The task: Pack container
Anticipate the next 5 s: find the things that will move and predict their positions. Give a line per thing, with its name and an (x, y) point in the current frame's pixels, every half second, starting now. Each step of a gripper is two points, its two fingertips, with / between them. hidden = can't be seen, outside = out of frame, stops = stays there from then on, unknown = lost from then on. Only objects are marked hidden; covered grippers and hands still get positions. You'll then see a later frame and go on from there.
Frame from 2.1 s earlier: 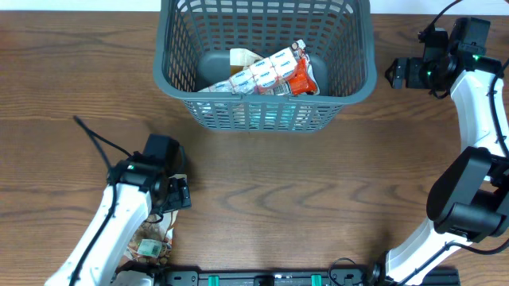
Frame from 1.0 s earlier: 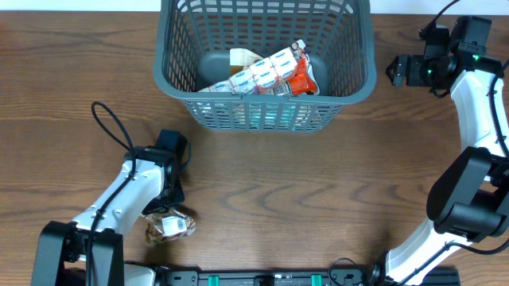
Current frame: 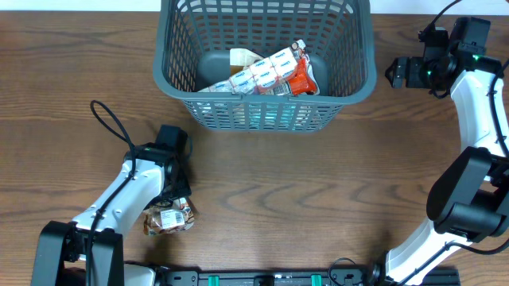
cream and brown snack pouch: (162, 195) (160, 181) (160, 175) (159, 164) (157, 160) (157, 160) (157, 160) (157, 160) (154, 159) (144, 158) (134, 159)
robot's left gripper: (152, 196)/(179, 189) (154, 183)/(165, 180) (158, 172)/(159, 172) (156, 157)/(157, 157) (136, 164)/(167, 163) (133, 168)/(166, 169) (136, 168)/(170, 176) (152, 174)/(183, 188) (143, 176)/(172, 195) (142, 157)/(170, 177) (143, 131)/(174, 147)

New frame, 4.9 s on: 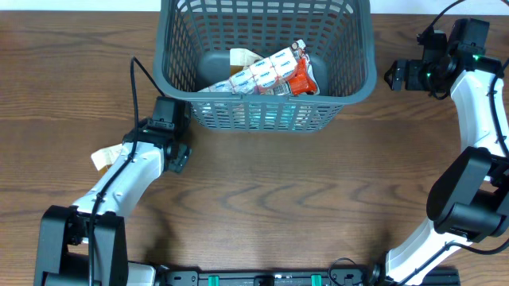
cream and brown snack pouch: (135, 157) (129, 166) (125, 165) (125, 165) (126, 166) (128, 166) (129, 166) (129, 156) (125, 111) (162, 48) (235, 50)
robot's left gripper: (145, 135)/(175, 152) (120, 126)/(153, 139) (139, 134)/(172, 151) (134, 149)/(173, 156) (111, 164)/(151, 160) (106, 170)/(145, 164) (128, 167)/(143, 166) (135, 155)/(140, 154) (117, 106)/(123, 106) (160, 9)/(166, 12) (251, 41)/(255, 52)

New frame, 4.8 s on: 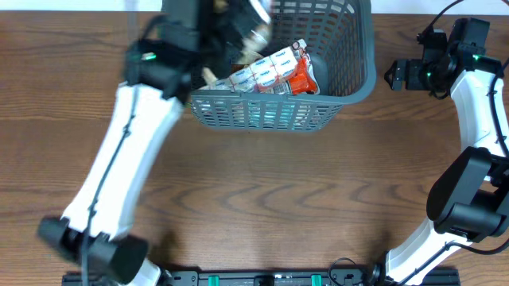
cream and brown snack pouch: (232, 41) (241, 68) stops
robot's left gripper: (239, 27)/(242, 32) (244, 37)/(256, 77) (154, 7)/(199, 40) (69, 75)/(127, 84) (101, 141)/(151, 146) (107, 178)/(155, 175) stops
robot's right gripper: (390, 76)/(427, 77) (389, 77)/(426, 78) (405, 48)/(447, 46) (426, 54)/(475, 57) (421, 102)/(472, 111) (372, 153)/(419, 152) (369, 169)/(415, 169) (373, 166)/(419, 166) (378, 156)/(430, 153) (364, 153)/(410, 151) (358, 162)/(402, 160)

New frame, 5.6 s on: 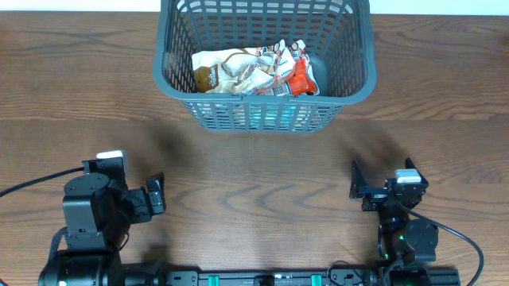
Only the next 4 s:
robot's left gripper: (108, 179)/(155, 175) (108, 179)/(155, 175) (94, 165)/(146, 163) (97, 154)/(148, 151) (109, 158)/(157, 156) (114, 162)/(159, 159) stops

